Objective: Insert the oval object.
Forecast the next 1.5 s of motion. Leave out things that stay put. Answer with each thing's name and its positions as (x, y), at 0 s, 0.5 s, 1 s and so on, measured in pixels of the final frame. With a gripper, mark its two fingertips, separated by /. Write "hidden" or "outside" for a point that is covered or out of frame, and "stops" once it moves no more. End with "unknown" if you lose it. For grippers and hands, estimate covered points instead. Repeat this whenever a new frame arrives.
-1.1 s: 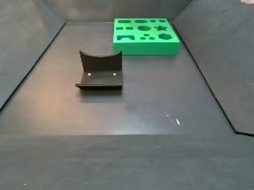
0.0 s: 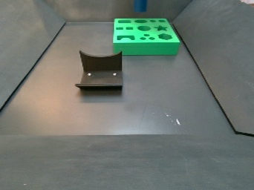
blue oval peg: (140, 4) (140, 9) (140, 10) (144, 11)
robot gripper: outside (133, 5)/(148, 5) (133, 6)/(149, 6) (136, 10)/(152, 10)

